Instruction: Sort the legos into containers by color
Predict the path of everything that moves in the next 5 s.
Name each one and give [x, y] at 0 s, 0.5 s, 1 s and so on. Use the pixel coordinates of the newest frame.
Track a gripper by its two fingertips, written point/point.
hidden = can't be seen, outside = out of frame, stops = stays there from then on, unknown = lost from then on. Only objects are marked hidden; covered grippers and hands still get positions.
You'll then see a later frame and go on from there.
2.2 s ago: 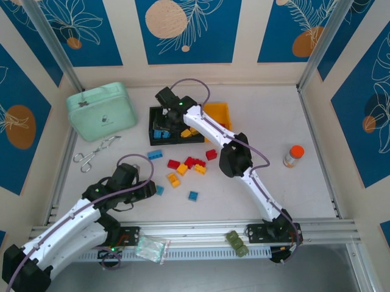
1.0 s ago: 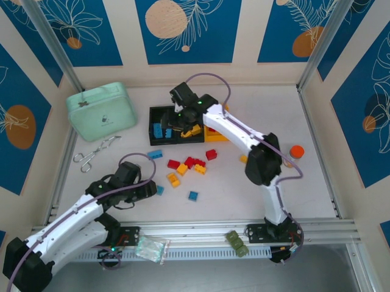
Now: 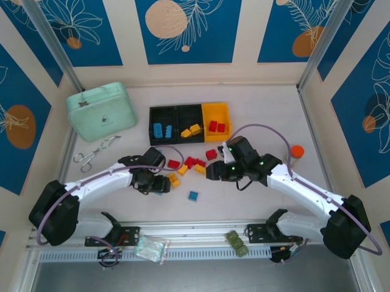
small blue lego brick: [159, 190] [159, 190] hidden hidden hidden hidden [164, 131] stops
robot's left gripper: [153, 189]/[166, 189] [155, 190]/[163, 191] [157, 185]/[163, 185] [163, 154]/[168, 154] [164, 134]/[169, 135] [162, 128]/[167, 129] [160, 126]/[169, 127] [157, 130]/[167, 131] [146, 152]/[159, 152] [143, 157]/[161, 154] [145, 158]/[162, 156]
robot's right gripper: [207, 174]/[216, 175] [208, 179]/[217, 180] [207, 179]/[216, 180] [205, 178]/[213, 179] [202, 178]/[210, 180] [202, 180]/[211, 181] [202, 181]/[211, 182] [203, 181]/[212, 182] [198, 178]/[210, 178] [190, 177]/[203, 176] [191, 176]/[203, 175]

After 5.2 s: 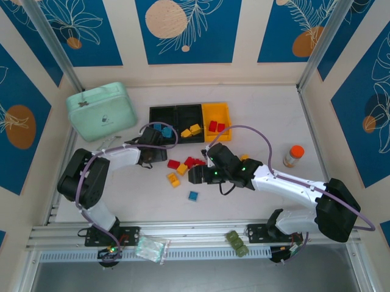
robot's left gripper: [146, 157]/[162, 155] [149, 155]/[162, 154] [148, 153]/[160, 152] [154, 131]/[166, 130] [155, 118]/[168, 118] [157, 118]/[169, 118] [156, 118]/[170, 118] [157, 117]/[171, 116] [161, 134]/[175, 134] [170, 167]/[183, 167] [173, 172]/[186, 172]
robot's right gripper: [191, 176]/[203, 176] [191, 177]/[203, 177] [191, 177]/[203, 177] [192, 178]/[204, 177] [193, 177]/[206, 177] [194, 177]/[207, 177] [195, 176]/[207, 177] [195, 176]/[208, 176] [215, 167]/[228, 170] [242, 155]/[256, 161] [240, 155]/[252, 159]

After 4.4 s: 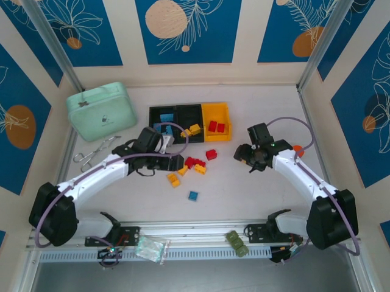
rounded yellow lego brick: [245, 159] [245, 159] [244, 159] [232, 152] [206, 133] [189, 125] [184, 125] stops
robot's left gripper: [169, 163]/[182, 164] [173, 171]/[186, 171] [173, 173]/[186, 173] [164, 176]/[178, 175] [156, 177]/[170, 175] [152, 182]/[166, 179] [152, 184]/[165, 180] [152, 184]/[165, 180] [160, 183]/[173, 180] [171, 177]/[183, 175] [172, 178]/[184, 176]
robot's right gripper: [240, 157]/[253, 163] [240, 153]/[253, 159] [241, 157]/[247, 159] [230, 151]/[236, 152] [204, 133]/[210, 134] [185, 123]/[191, 124] [181, 122]/[189, 124] [183, 125]/[193, 126] [197, 141]/[210, 142] [207, 151]/[220, 151] [207, 155]/[219, 154]

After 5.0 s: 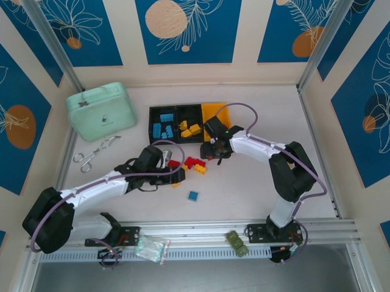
small red lego brick: [211, 155] [211, 155] hidden hidden [217, 118] [214, 115] [213, 117] stops
robot's left gripper: [172, 178]/[184, 176] [172, 178]/[184, 176] [172, 179]/[185, 177] [176, 172]/[189, 170] [177, 170]/[190, 168] [175, 173]/[187, 171] [174, 174]/[186, 172] [173, 173]/[185, 171] [163, 175]/[177, 172] [157, 178]/[171, 175] [155, 182]/[169, 178]
robot's right gripper: [207, 155]/[219, 154] [209, 155]/[218, 154] [210, 154]/[217, 153] [215, 130]/[223, 130] [214, 115]/[221, 116] [211, 114]/[218, 115] [211, 113]/[221, 115] [212, 116]/[222, 117] [213, 127]/[225, 128] [204, 161]/[220, 163] [196, 167]/[212, 170]

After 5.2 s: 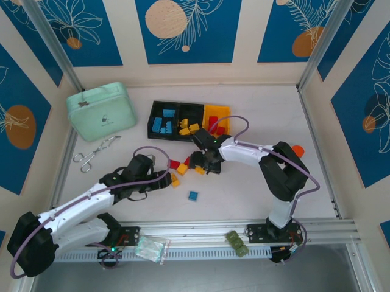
yellow lego brick: [200, 169] [202, 170] [208, 171] hidden hidden [190, 113] [191, 115] [194, 119] stops
robot's right gripper: [195, 167]/[211, 170] [198, 168]/[211, 171] [206, 169]/[216, 171] [203, 155]/[213, 156] [192, 124]/[201, 125] [187, 110]/[195, 112] [188, 113]/[197, 114] [186, 113]/[198, 115] [185, 112]/[197, 112] [200, 141]/[212, 140] [196, 156]/[208, 153]

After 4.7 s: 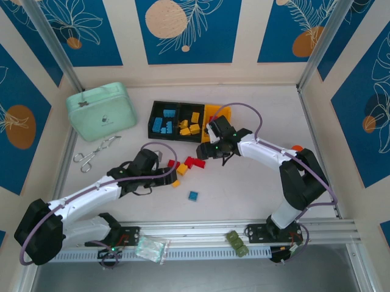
long red lego brick: [199, 163] hidden hidden hidden hidden hidden hidden hidden [222, 124] hidden [223, 122]
robot's left gripper: [160, 178]/[174, 175] [160, 178]/[174, 176] [160, 180]/[173, 178] [160, 181]/[173, 178] [167, 175]/[180, 172] [178, 167]/[190, 164] [176, 170]/[188, 167] [174, 172]/[186, 169] [173, 174]/[185, 171] [170, 174]/[182, 171] [166, 179]/[180, 176]
robot's right gripper: [201, 155]/[214, 153] [194, 159]/[205, 156] [195, 169]/[201, 166] [201, 167]/[205, 165] [213, 148]/[218, 148] [221, 122]/[225, 122] [219, 118]/[223, 118] [219, 120]/[225, 120] [217, 121]/[225, 120] [215, 113]/[227, 113] [223, 147]/[234, 147]

